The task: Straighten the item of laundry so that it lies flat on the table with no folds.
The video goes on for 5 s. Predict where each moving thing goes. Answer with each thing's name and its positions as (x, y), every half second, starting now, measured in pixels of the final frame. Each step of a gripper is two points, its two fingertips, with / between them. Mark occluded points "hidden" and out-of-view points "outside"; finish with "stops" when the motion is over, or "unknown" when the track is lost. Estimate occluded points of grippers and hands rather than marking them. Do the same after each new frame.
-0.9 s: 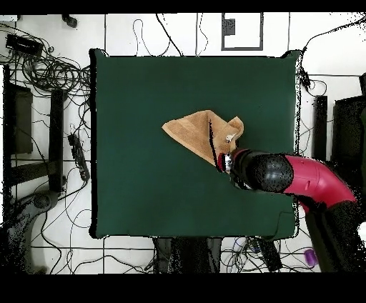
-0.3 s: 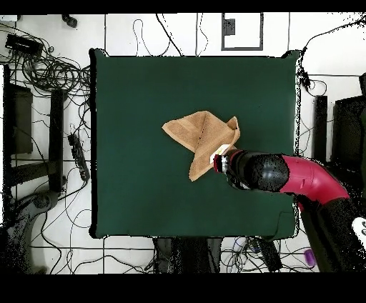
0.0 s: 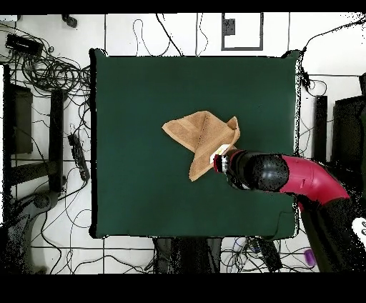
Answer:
gripper: (219, 157)/(230, 156) (218, 147)/(230, 146) (210, 135)/(223, 133) (205, 123)/(218, 120) (219, 111)/(233, 109) (224, 100)/(238, 98) (222, 94)/(236, 92) (217, 89)/(230, 87) (219, 83)/(232, 82) (224, 81)/(237, 80) (228, 85)/(240, 84)

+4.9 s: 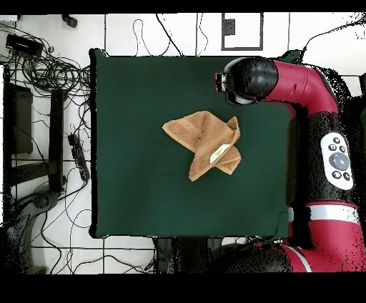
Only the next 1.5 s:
gripper: (224, 81)/(236, 80) (227, 84)/(240, 84) (233, 95)/(246, 94) (241, 100)/(254, 100)

